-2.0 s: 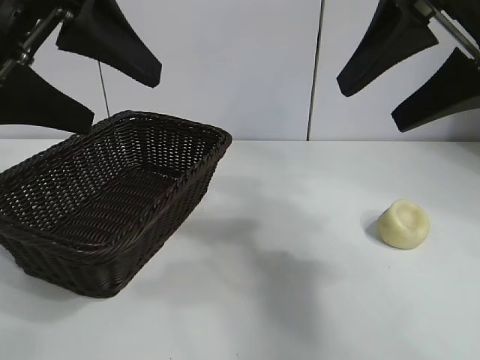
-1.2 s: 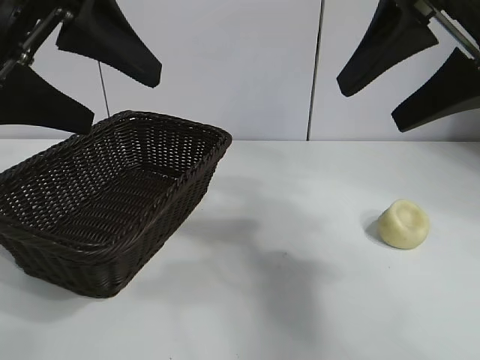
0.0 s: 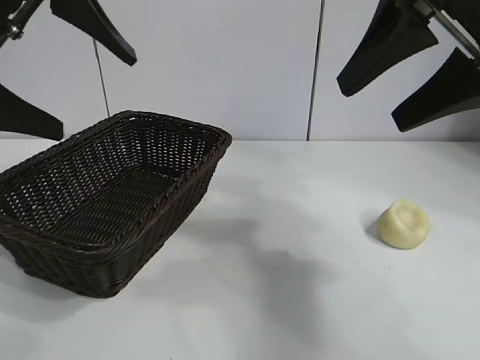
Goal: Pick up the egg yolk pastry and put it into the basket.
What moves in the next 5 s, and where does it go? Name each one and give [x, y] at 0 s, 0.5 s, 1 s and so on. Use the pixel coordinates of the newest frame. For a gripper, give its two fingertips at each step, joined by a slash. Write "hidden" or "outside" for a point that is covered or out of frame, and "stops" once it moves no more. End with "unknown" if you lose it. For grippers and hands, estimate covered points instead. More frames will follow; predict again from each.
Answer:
dark wicker basket: [107, 201] [107, 201] [107, 201] [107, 201] [107, 201] [123, 198] [162, 183] [190, 178] [201, 192] [207, 200] [205, 213]
left gripper: [134, 63]/[61, 138] [76, 128]/[19, 179] [53, 174]/[1, 217] [56, 205]/[4, 255] [60, 236]/[6, 292] [42, 223]/[26, 248] [59, 192]/[46, 206] [86, 179]/[70, 185] [103, 188]/[87, 192] [112, 196]/[96, 200] [105, 196]/[86, 201]

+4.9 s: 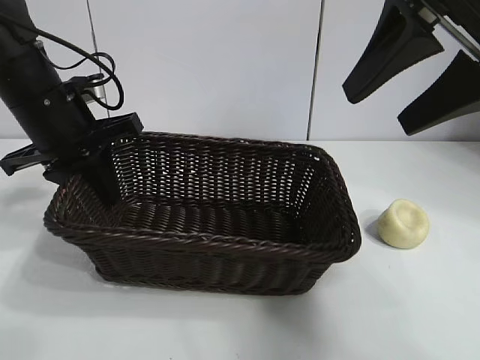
left gripper: [113, 204]/[97, 209] [78, 172]/[54, 176] [43, 139]/[10, 144] outside outside outside outside outside outside outside outside
right gripper: [348, 98]/[403, 130] [348, 98]/[403, 130] [348, 98]/[403, 130] [348, 98]/[403, 130] [348, 98]/[403, 130] [348, 98]/[403, 130] [348, 98]/[403, 130] [348, 98]/[403, 130] [347, 95]/[402, 126] [371, 114]/[439, 137] [412, 134]/[478, 155]

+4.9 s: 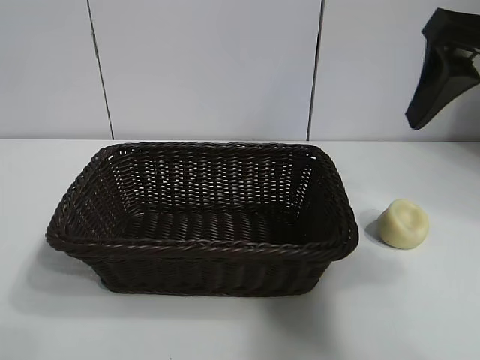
yellow egg yolk pastry: [403, 224] [403, 224] [403, 224] [403, 224] [403, 224] [404, 224] [404, 217] [351, 170] [298, 122] [244, 142] [229, 176]
right gripper: [413, 126]/[478, 146] [409, 160]/[478, 183] [398, 184]/[466, 209] [385, 197]/[449, 224] [384, 207]/[440, 231] [391, 209]/[433, 228] [401, 209]/[429, 211] [346, 162]/[377, 161] [291, 115]/[326, 112] [240, 135]/[270, 132] [247, 146]/[285, 145]

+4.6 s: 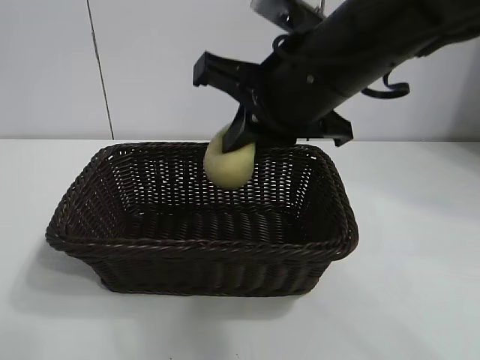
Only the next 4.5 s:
yellow egg yolk pastry: [229, 157] [228, 183] [227, 210] [227, 227] stops
right gripper: [226, 149]/[253, 147] [256, 145]/[298, 145] [286, 141]/[342, 142] [366, 140]/[433, 140] [429, 135]/[464, 136] [467, 131]/[478, 133] outside outside outside outside

